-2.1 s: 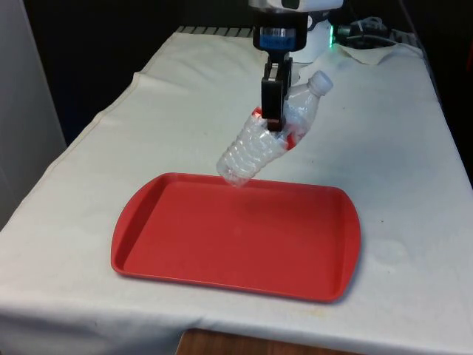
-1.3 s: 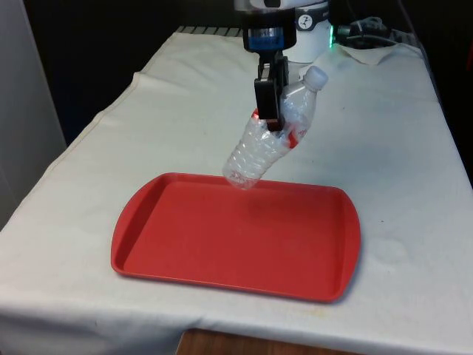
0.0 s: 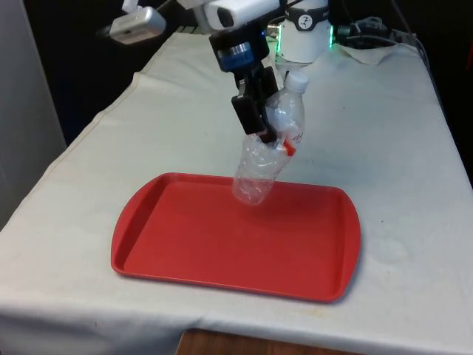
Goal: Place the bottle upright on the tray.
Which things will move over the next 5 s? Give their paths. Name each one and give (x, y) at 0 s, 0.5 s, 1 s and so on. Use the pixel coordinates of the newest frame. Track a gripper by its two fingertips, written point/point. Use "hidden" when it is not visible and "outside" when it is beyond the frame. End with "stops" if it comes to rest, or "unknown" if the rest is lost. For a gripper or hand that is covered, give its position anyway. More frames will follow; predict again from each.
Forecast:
clear plastic bottle: (272, 139) (271, 141) (270, 143) (270, 144) (269, 146) (259, 154) (257, 158) (259, 159) stops
black robot gripper: (271, 141)/(275, 129) (271, 142)/(275, 130) (269, 144)/(273, 132) (267, 146)/(272, 134) (266, 147)/(271, 135) (256, 157)/(260, 145) (253, 160)/(258, 149) stops

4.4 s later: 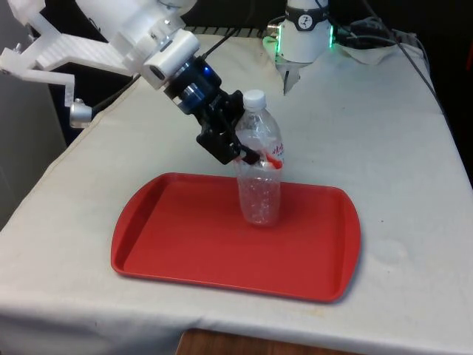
black robot gripper: (256, 161)/(260, 149) (256, 163)/(260, 151) (256, 164)/(261, 152) (253, 169)/(262, 148) (248, 175)/(263, 139) (239, 161)/(255, 127) (234, 148)/(250, 114) (232, 137)/(250, 103) (231, 129)/(250, 94) (229, 118)/(248, 83) (229, 106)/(247, 72)

